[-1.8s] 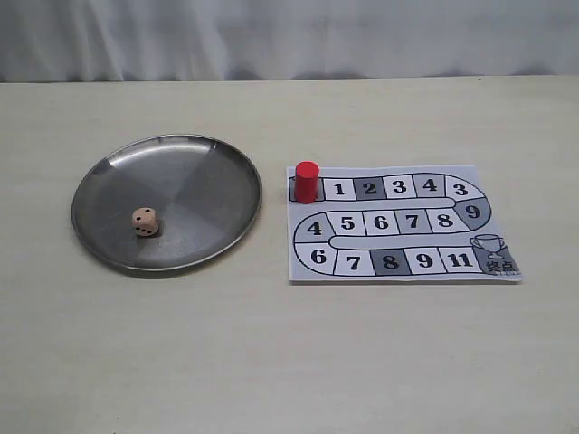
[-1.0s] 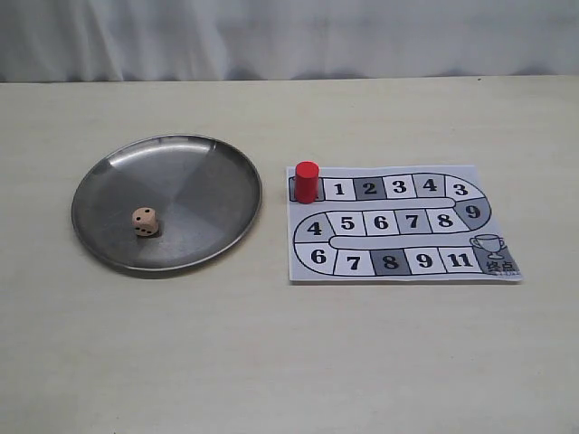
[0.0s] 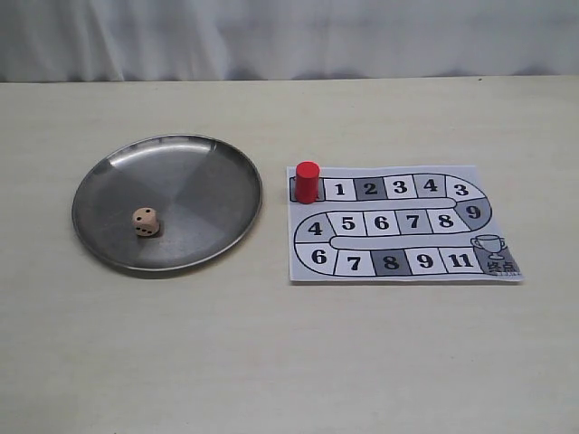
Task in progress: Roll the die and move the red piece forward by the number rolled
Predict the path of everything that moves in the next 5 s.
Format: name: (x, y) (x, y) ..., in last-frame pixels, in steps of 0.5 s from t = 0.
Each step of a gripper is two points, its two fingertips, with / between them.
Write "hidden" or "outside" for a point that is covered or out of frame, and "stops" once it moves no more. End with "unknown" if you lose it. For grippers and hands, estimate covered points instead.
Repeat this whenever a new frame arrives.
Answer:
wooden die: (145, 222) (145, 222) (145, 222) (145, 222) (146, 223) (150, 225) (261, 168) (377, 132) (383, 176) (398, 223) (418, 243)
robot's right gripper: outside (485, 171)/(489, 171) (383, 180)/(386, 180) (244, 179)/(247, 178) (118, 233)/(165, 202) (130, 229)/(153, 208) (245, 64)/(274, 50) (365, 134)/(392, 125) (368, 178)/(395, 172) (355, 174)/(404, 163) (354, 172)/(405, 162)

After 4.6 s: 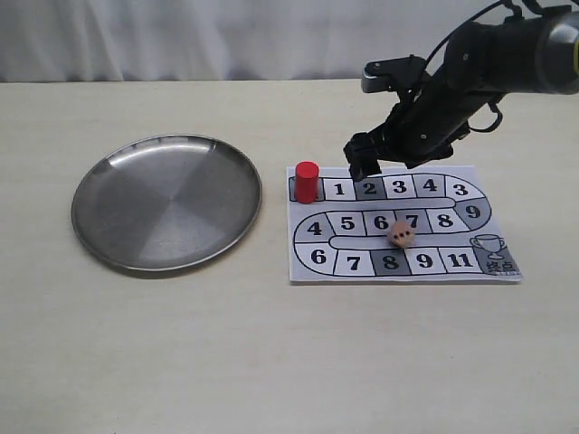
wooden die: (402, 234) (421, 246) (441, 257) (453, 264) stops
red cylindrical game piece: (307, 182) (307, 182) (307, 182) (307, 182) (307, 182) (307, 182) (307, 182) (307, 181) (312, 179) (326, 176) (340, 173)
robot's right gripper: (354, 174)/(405, 163) (355, 166)/(406, 155) (434, 133)/(463, 118) (506, 239)/(509, 237) (497, 278)/(498, 275) (483, 232)/(485, 229) (304, 153)/(346, 133) (289, 188)/(320, 170) (297, 112)/(322, 102) (323, 161)/(346, 152) (329, 176)/(352, 168)

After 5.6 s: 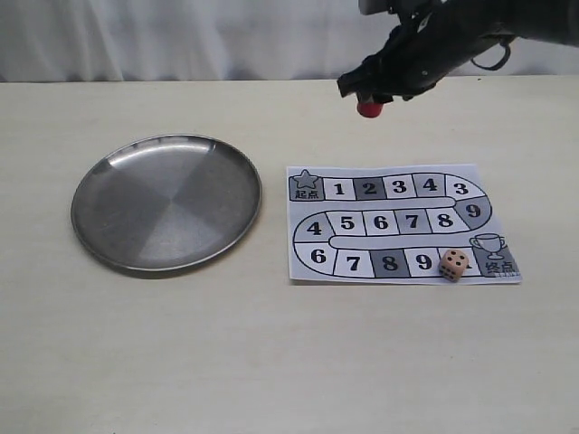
red cylindrical game piece: (371, 98) (370, 142) (376, 174) (398, 174) (413, 174) (420, 166) (446, 129) (438, 169) (437, 175) stops
robot's right gripper: (358, 97)/(385, 90) (358, 181)/(382, 174) (360, 179)/(383, 171) (411, 104)/(439, 98) (398, 179)/(423, 173) (405, 166)/(431, 160) (436, 119)/(464, 114) (423, 183)/(448, 178) (422, 182)/(448, 177) (417, 151)/(468, 142) outside

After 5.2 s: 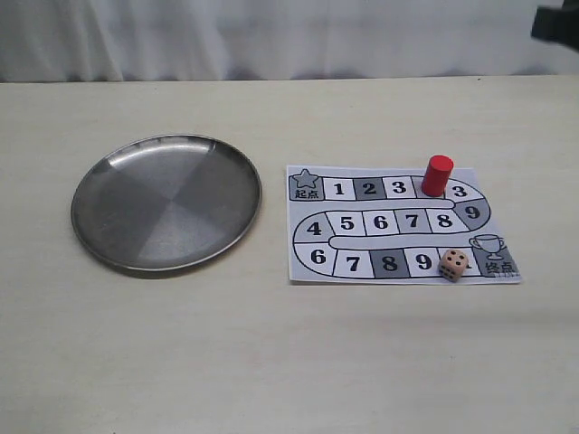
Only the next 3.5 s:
robot's right gripper: outside/(576, 0) (573, 221)/outside outside outside outside stops

